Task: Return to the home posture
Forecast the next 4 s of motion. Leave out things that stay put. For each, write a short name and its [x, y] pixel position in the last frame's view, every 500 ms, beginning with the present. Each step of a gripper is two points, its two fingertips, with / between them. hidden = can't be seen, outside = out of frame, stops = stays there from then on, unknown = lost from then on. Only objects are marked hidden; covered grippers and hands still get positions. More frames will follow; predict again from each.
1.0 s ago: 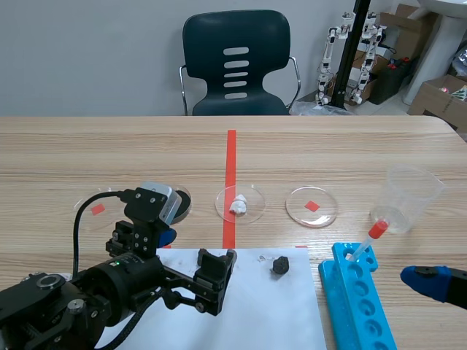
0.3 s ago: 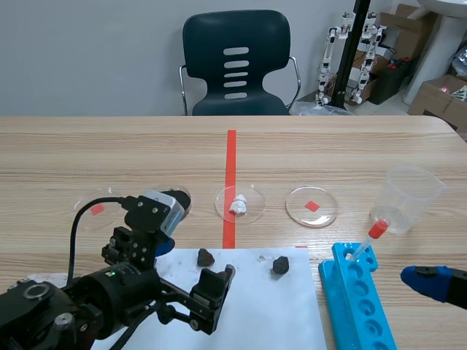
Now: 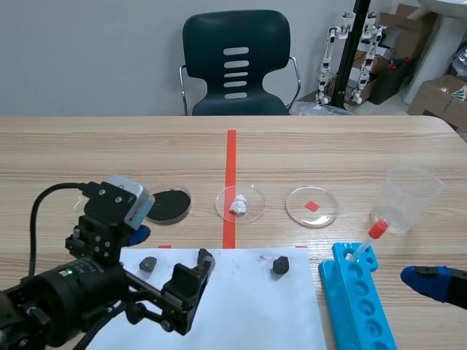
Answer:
robot's left gripper: [150, 235]/[205, 259] [32, 288]/[99, 309] [2, 267]/[87, 296] [20, 275]/[100, 310] stops

